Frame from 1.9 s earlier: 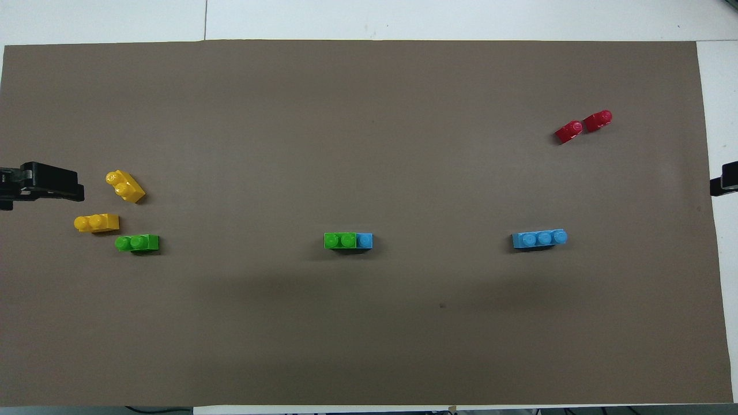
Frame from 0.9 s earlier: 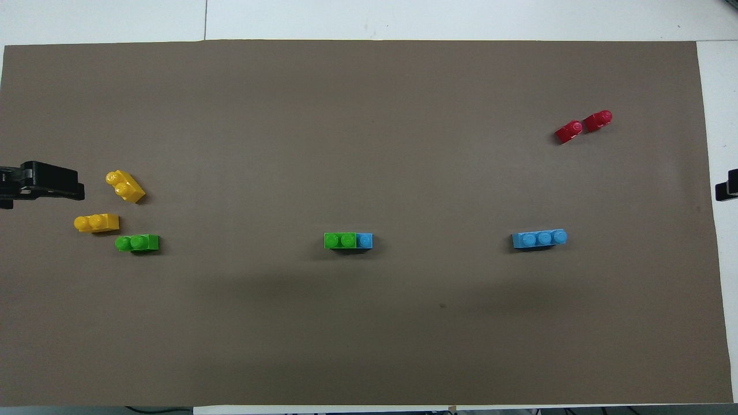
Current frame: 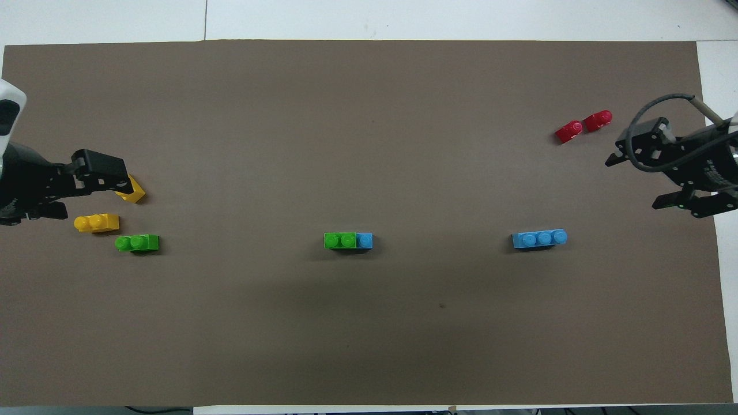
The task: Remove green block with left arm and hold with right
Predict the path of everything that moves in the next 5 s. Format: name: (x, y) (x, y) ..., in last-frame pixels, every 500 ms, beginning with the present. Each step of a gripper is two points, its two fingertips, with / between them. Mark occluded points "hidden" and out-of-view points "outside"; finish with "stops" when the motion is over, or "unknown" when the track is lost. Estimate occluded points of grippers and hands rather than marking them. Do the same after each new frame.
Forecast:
robot's left gripper: (127, 185)/(66, 210) (196, 176)/(157, 222) (249, 186)/(235, 239) (285, 194)/(287, 244) (299, 208)/(305, 255) (319, 217)/(327, 262) (328, 225)/(336, 269) stops
robot's right gripper: (650, 202)/(607, 162) (559, 216)/(536, 168) (500, 217)/(495, 169) (442, 225)/(440, 179) (415, 250)/(412, 206) (394, 261)/(392, 217) (378, 260)/(378, 219) (371, 260)/(372, 220) (364, 260)/(366, 220) (360, 257)/(360, 224) (358, 248)/(358, 233)

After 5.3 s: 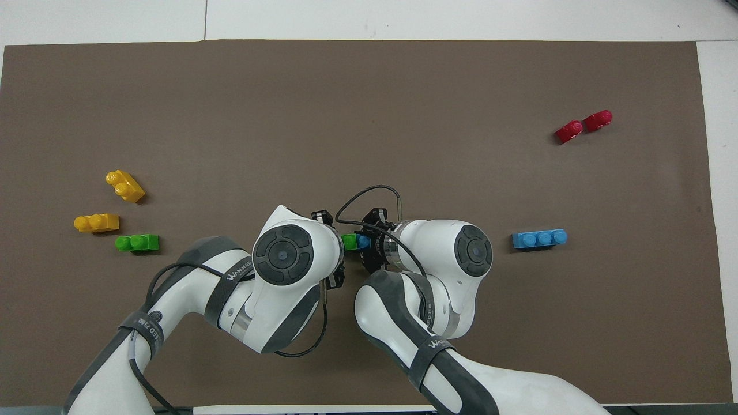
green block: (341, 242) (339, 242) (322, 235) (249, 232) (193, 232) (188, 218) (182, 212) stops
long blue block: (349, 242) (349, 242) (348, 241) (366, 232) (462, 188) (511, 186) (521, 184) stops
robot's left gripper: (332, 232)/(338, 262) (332, 234)/(335, 250) (312, 228)/(316, 245) (238, 220)/(237, 239) (190, 218)/(182, 233) (188, 204)/(179, 217) (182, 197)/(173, 210) (184, 195)/(172, 209) (173, 161)/(146, 194) (143, 138)/(101, 162) (92, 161)/(31, 172)
robot's right gripper: (358, 248)/(358, 233) (358, 248)/(358, 233) (358, 247)/(358, 232) (372, 240)/(371, 225) (470, 197)/(466, 180) (522, 194)/(518, 178) (525, 191)/(521, 176) (524, 190)/(520, 175) (526, 190)/(522, 176) (525, 190)/(521, 176) (530, 201)/(518, 164)

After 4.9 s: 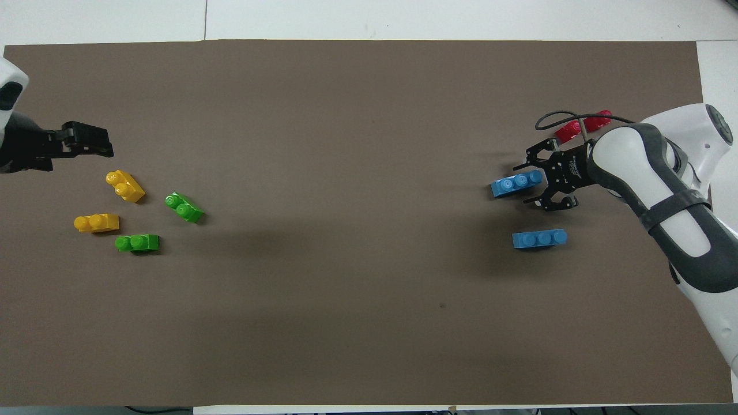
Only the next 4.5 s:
robot's left gripper: (107, 149)/(50, 162) (72, 176)/(6, 181) (57, 188)/outside stops
robot's right gripper: (525, 199)/(516, 170) (561, 203)/(544, 157) (635, 208)/(607, 157) (702, 192)/(653, 159) (732, 199)/(668, 185) (725, 214)/(657, 204) outside/(670, 204) outside/(670, 203) outside/(671, 194) outside/(671, 191)

